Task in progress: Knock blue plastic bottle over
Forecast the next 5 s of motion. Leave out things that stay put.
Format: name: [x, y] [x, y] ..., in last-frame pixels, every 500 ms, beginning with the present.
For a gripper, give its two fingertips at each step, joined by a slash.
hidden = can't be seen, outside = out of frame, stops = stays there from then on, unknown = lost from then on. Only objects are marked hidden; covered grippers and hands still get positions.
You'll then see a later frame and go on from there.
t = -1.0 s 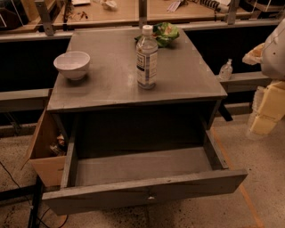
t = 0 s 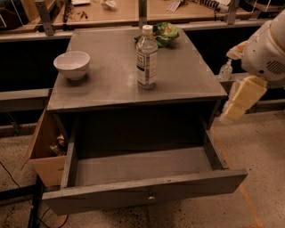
clear plastic bottle with blue and white label: [147, 60] [147, 60] [147, 60] [147, 60] [147, 60] [147, 57] [148, 49] [137, 52] [125, 54] [121, 61] [121, 64]
robot gripper with yellow fingers: [225, 121]/[228, 54] [196, 109]/[200, 54] [167, 98]/[173, 54] [151, 84]/[164, 50] [140, 69]/[151, 45] [135, 61]/[143, 44] [136, 53]/[140, 39] [128, 62]/[124, 43] [120, 70]/[109, 48] [120, 77]/[108, 56] [121, 79]/[109, 59]

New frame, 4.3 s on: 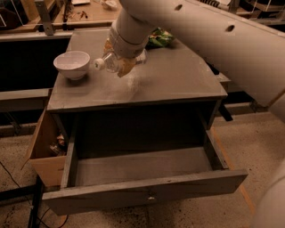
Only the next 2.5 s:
clear plastic bottle with blue and white label: [122, 60] [121, 63] [121, 66] [119, 71] [116, 77] [116, 77]
robot gripper with yellow fingers: [119, 76]/[107, 55] [120, 79]/[108, 58] [121, 81]/[109, 61] [126, 83]/[108, 58] [137, 83]/[101, 45] [147, 80]/[128, 40]

